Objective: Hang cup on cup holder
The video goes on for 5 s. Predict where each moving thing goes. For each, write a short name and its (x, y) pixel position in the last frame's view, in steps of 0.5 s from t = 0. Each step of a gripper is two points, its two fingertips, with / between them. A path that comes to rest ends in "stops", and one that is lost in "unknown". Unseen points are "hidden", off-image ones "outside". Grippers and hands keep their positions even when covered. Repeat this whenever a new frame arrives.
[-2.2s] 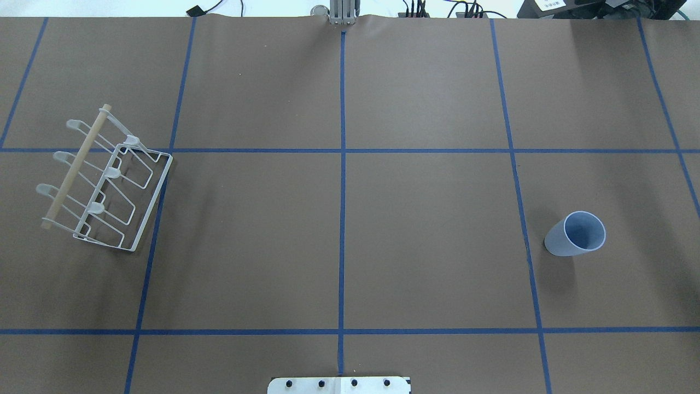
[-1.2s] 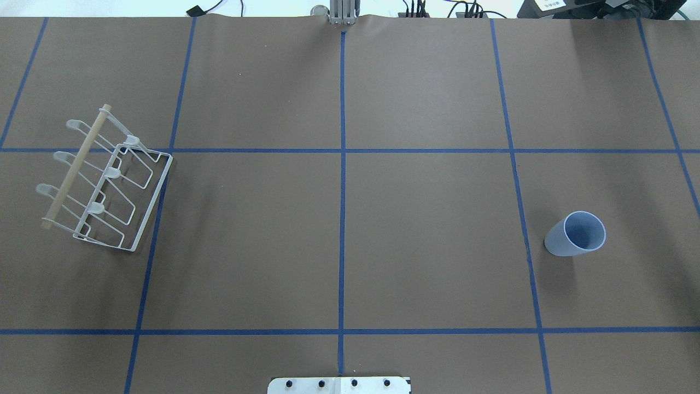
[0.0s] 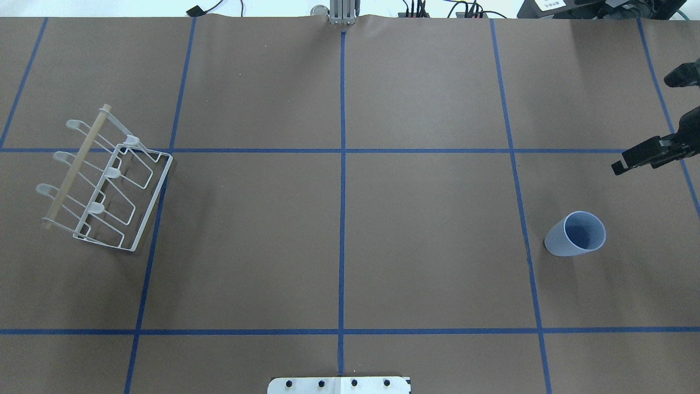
light blue cup: (575, 234) (575, 234) (575, 234) (575, 234) (556, 216) (526, 189) (469, 178) (413, 168) (369, 173) (340, 198) (337, 206)
robot's left gripper: outside outside outside outside outside outside outside/(5, 91) (41, 91)/(61, 69) (117, 109)/(120, 65) (185, 144)/(185, 94) (247, 188)/(252, 134)
robot's right gripper: (610, 173)/(645, 166) (594, 212)/(623, 201) (582, 227)/(611, 215) (579, 233)/(601, 223) (583, 226)/(585, 225) (540, 185)/(541, 185) (472, 150)/(473, 150) (421, 166)/(421, 167) (398, 184)/(398, 185) (366, 211)/(366, 212) (362, 220)/(362, 221)

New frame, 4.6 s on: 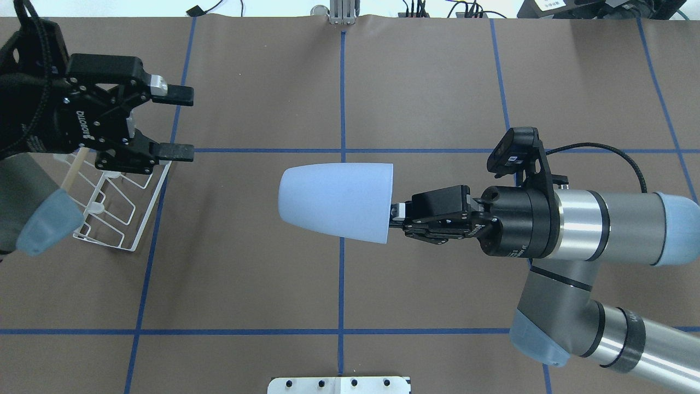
light blue cup: (338, 201) (336, 206) (337, 208) (337, 210) (337, 210) (337, 210) (339, 207) (340, 204) (341, 204) (332, 195) (306, 166)
robot's left gripper: (193, 150)/(194, 100) (250, 188)/(255, 133) (287, 207)/(291, 148) (298, 217)/(303, 159) (298, 218)/(303, 159) (297, 220)/(301, 161) (302, 223)/(306, 170) (304, 224)/(309, 174) (305, 226)/(309, 184) (303, 228)/(307, 186) (274, 187)/(278, 150)
robot's right gripper: (365, 213)/(365, 214) (362, 220)/(362, 222) (362, 220)/(362, 222) (362, 222)/(362, 223) (363, 222)/(362, 223) (363, 221)/(363, 223) (364, 220)/(364, 221) (365, 218)/(364, 219) (373, 203)/(371, 210) (411, 195)/(397, 220) (478, 154)/(473, 172)

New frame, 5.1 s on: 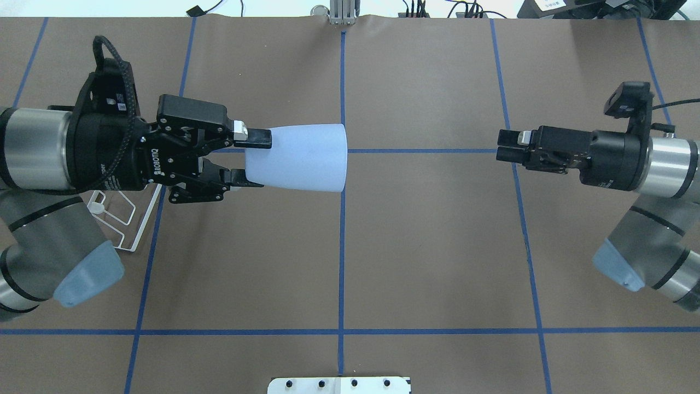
light blue cup: (299, 158) (258, 127) (210, 107) (158, 112) (132, 116) (117, 119) (116, 124) (119, 130) (126, 140) (145, 154) (151, 154)
robot's left gripper: (266, 178)/(272, 143) (228, 139)/(246, 115) (177, 108)/(203, 93) (121, 105)/(155, 103) (86, 99)/(124, 106) (77, 99)/(115, 111) (82, 105)/(119, 117) (86, 112)/(122, 124) (92, 119)/(128, 131) (96, 122)/(136, 136) (79, 110)/(128, 125)
robot's right gripper: (490, 141)/(489, 156) (537, 100)/(562, 95) (601, 91)/(636, 74) (655, 106)/(695, 88) (667, 122)/outside (665, 129)/outside (664, 129)/outside (662, 127)/outside (661, 127)/outside (662, 128)/outside (670, 135)/outside

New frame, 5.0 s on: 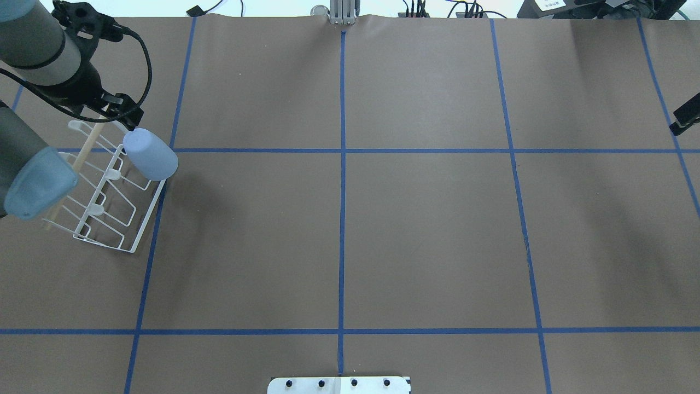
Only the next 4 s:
robot's left gripper: (82, 111)/(131, 127) outside/(34, 99) outside outside outside outside stops
robot's right gripper: (669, 134)/outside (699, 142)/outside outside outside outside stops

